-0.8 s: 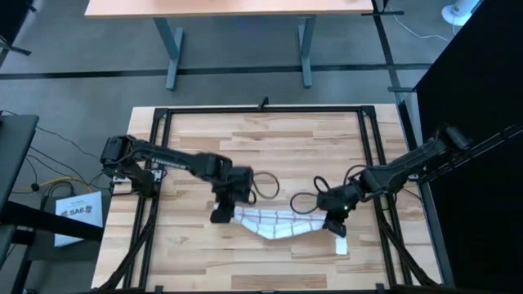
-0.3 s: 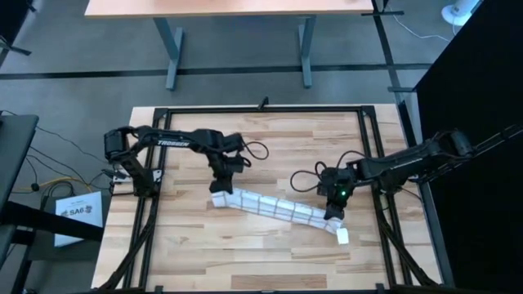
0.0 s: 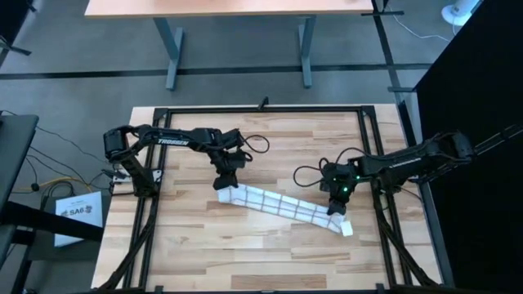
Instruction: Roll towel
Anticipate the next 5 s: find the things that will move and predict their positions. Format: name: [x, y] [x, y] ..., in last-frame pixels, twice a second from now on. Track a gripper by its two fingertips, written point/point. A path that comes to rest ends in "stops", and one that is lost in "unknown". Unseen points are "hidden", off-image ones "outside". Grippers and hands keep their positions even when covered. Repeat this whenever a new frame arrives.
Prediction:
white checkered towel: [281, 207] [283, 198] [283, 198] [281, 196] [272, 188] [266, 182] stops
robot's left gripper: [237, 186]/[237, 186] [237, 174]/[237, 179] [241, 184]/[240, 190] [229, 185]/[229, 191] [220, 186]/[221, 191] [212, 176]/[214, 181] [212, 174]/[214, 178] [221, 181]/[221, 181] [211, 181]/[211, 181] [211, 185]/[211, 185] [203, 188]/[203, 188]
robot's right gripper: [328, 215]/[329, 215] [327, 202]/[328, 198] [322, 204]/[322, 197] [334, 206]/[335, 199] [325, 188]/[326, 183] [322, 184]/[323, 178] [317, 186]/[317, 180] [306, 188]/[306, 187] [317, 165]/[317, 165] [327, 174]/[327, 174] [334, 167]/[334, 167]

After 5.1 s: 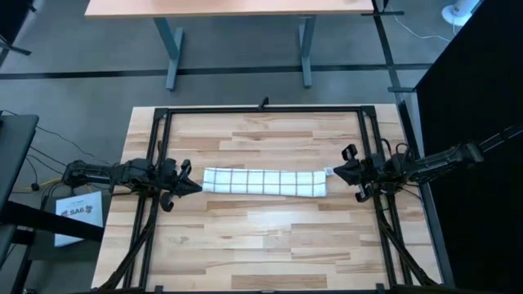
robot's right gripper: [333, 169]/[333, 169] [349, 157]/[349, 157] [332, 188]/[332, 188] [329, 179]/[329, 179] stops

